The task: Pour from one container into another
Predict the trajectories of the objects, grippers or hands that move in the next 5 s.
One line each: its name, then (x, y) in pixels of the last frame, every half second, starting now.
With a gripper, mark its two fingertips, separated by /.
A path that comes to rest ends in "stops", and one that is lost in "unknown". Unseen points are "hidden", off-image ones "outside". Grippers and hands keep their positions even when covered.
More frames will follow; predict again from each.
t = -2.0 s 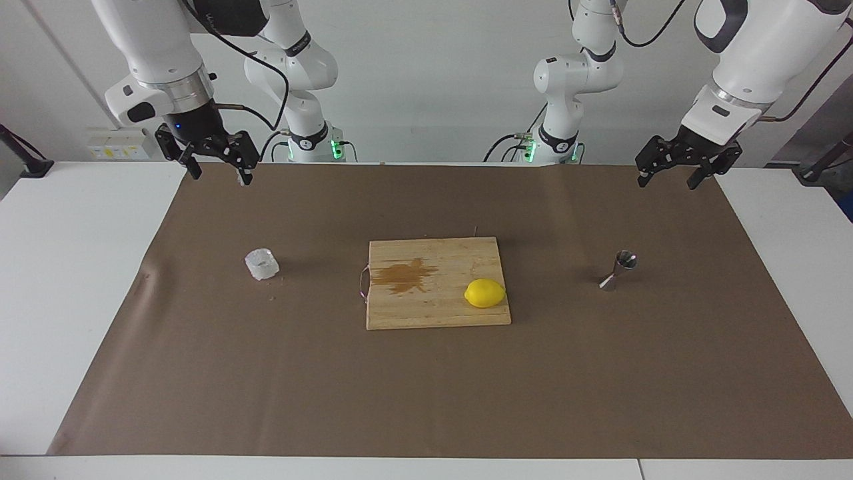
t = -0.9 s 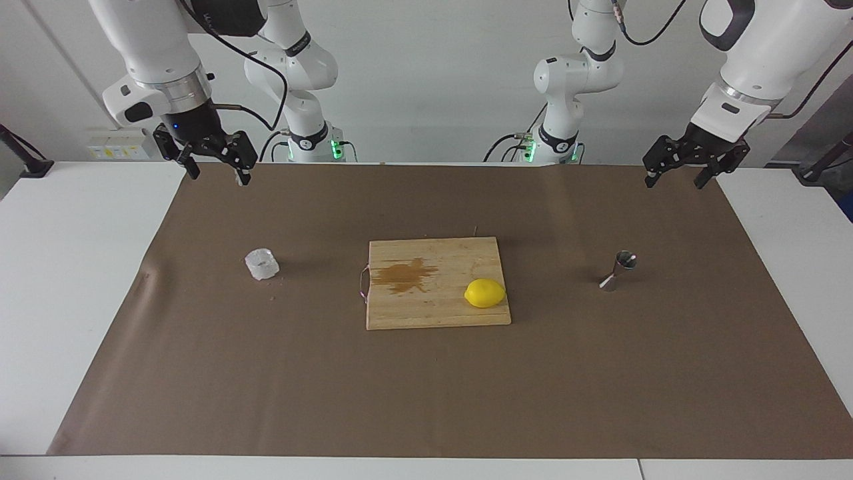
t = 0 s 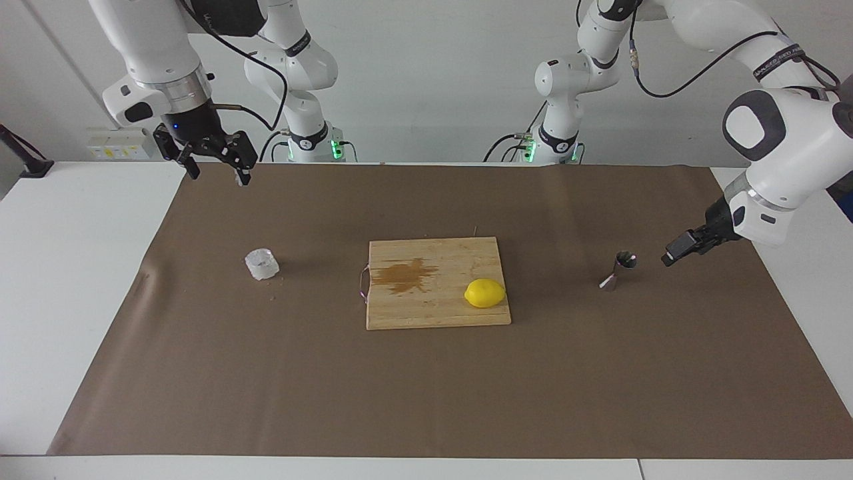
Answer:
metal jigger: (618, 271) (618, 271) (618, 271) (618, 271) (618, 271) (618, 271) (618, 271) (617, 271) (615, 271) (595, 268) (540, 263)
robot's left gripper: (669, 261)/(700, 251) (671, 269)/(664, 244) (652, 261)/(630, 234) (652, 271)/(622, 245) (645, 273)/(616, 247) (640, 274)/(612, 248) (642, 274)/(613, 248) (639, 274)/(613, 251) (630, 271)/(615, 258) (619, 268)/(604, 252) (555, 259)/(542, 241)

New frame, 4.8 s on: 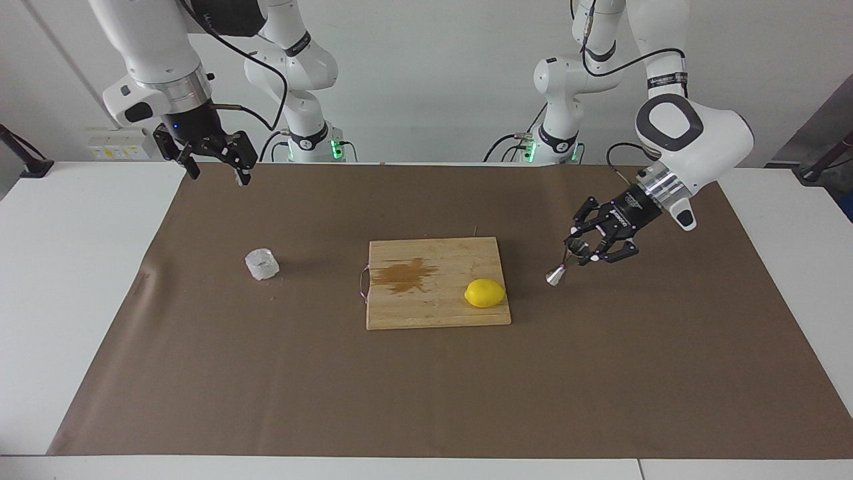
metal jigger: (566, 264) (497, 263) (451, 258) (405, 254) (397, 251) stops
robot's left gripper: (581, 263)/(567, 246) (510, 265)/(497, 247) (434, 248)/(421, 232) (410, 254)/(399, 239) (402, 252)/(392, 237) (403, 255)/(394, 241) (411, 259)/(394, 232) (432, 251)/(420, 220) (471, 260)/(475, 233) (542, 275)/(559, 255) (604, 271)/(636, 259)
robot's right gripper: (198, 175)/(245, 181) (198, 175)/(245, 181) (198, 175)/(245, 181) (198, 175)/(245, 181) (198, 175)/(245, 181) (198, 175)/(245, 181) (200, 171)/(247, 177) (206, 173)/(254, 172) (200, 198)/(244, 179) (214, 227)/(240, 199) (232, 267)/(240, 235)

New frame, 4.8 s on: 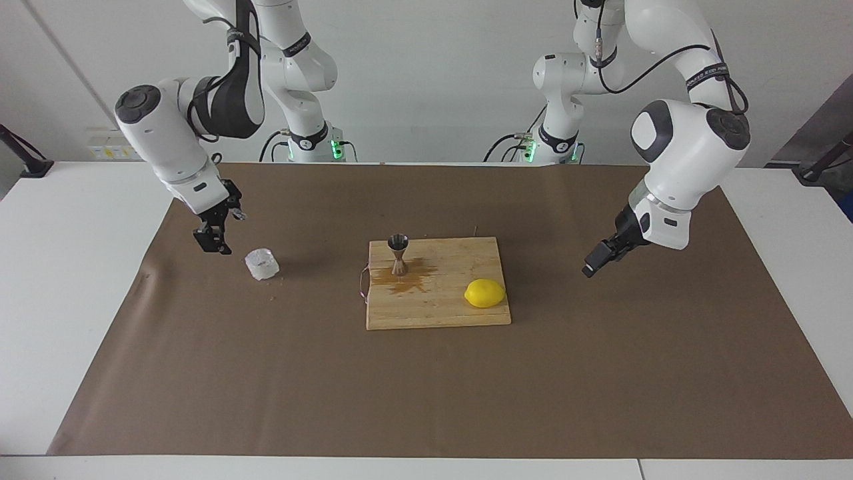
small translucent white cup: (263, 264) (263, 264) (263, 264) (263, 265) (267, 267) (289, 264) (319, 261) (347, 254) (367, 247) (371, 243) (372, 240)
robot's left gripper: (588, 274)/(613, 259) (624, 254)/(666, 252) (644, 204)/(689, 205) (645, 176)/(691, 178) (642, 177)/(688, 179) (642, 177)/(689, 179) (644, 177)/(690, 179) (644, 177)/(690, 179) (644, 177)/(689, 179) (651, 180)/(696, 180) (655, 180)/(699, 180)
robot's right gripper: (227, 251)/(240, 219) (244, 279)/(247, 248) (259, 286)/(261, 256) (264, 285)/(267, 259) (267, 282)/(270, 266) (295, 277)/(299, 260) (316, 277)/(321, 260) (348, 267)/(354, 251) (363, 263)/(364, 247) (374, 261)/(371, 247) (376, 257)/(368, 242)

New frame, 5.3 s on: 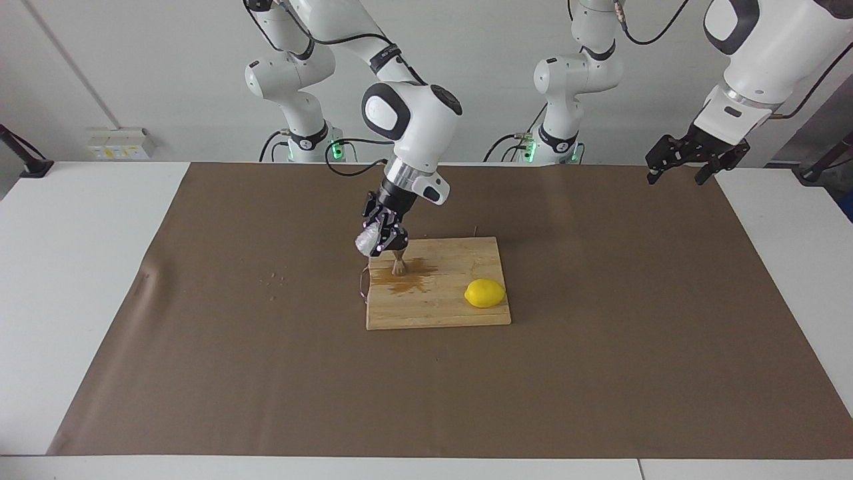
small translucent white cup: (372, 237) (365, 235) (373, 227) (375, 227) (379, 229) (381, 231) (380, 231) (379, 231) (377, 233) (372, 235) (351, 242)
robot's right gripper: (374, 255)/(366, 241) (366, 251)/(360, 235) (372, 244)/(366, 229) (375, 244)/(368, 230) (380, 244)/(373, 232) (380, 245)/(372, 233) (377, 246)/(369, 235) (378, 246)/(371, 235) (376, 248)/(372, 237) (372, 248)/(372, 236) (346, 255)/(350, 240)

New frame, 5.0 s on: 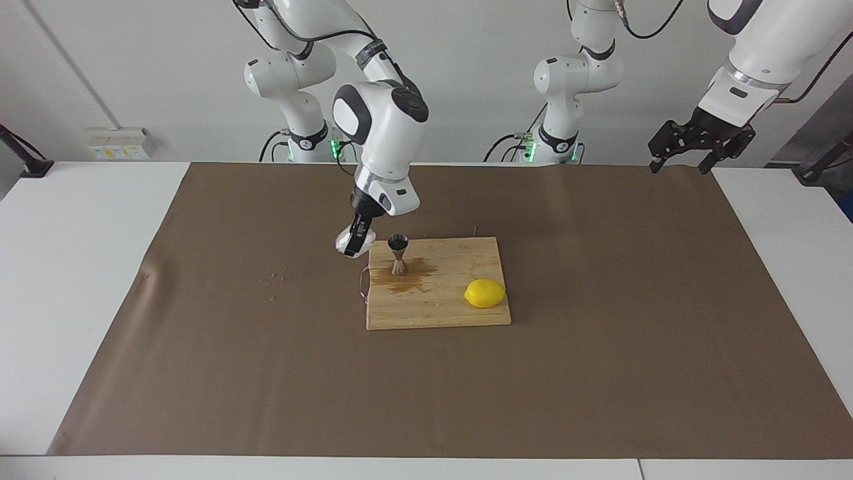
small translucent white cup: (355, 241) (317, 249) (285, 262) (262, 268) (257, 269) (257, 273) stops
robot's left gripper: (657, 169)/(703, 169) (657, 169)/(703, 169) (657, 169)/(703, 169) (657, 169)/(703, 169) (657, 169)/(703, 169) (657, 169)/(703, 169) (657, 169)/(703, 169) (656, 178)/(701, 178) (656, 176)/(702, 176) (654, 185)/(699, 186) (653, 186)/(699, 188)
robot's right gripper: (349, 254)/(353, 239) (314, 263)/(319, 246) (280, 280)/(283, 262) (257, 284)/(260, 268) (257, 282)/(259, 266) (251, 283)/(256, 254) (244, 267)/(255, 236) (216, 243)/(242, 214) (194, 204)/(239, 183) (212, 178)/(264, 173) (211, 173)/(263, 171)

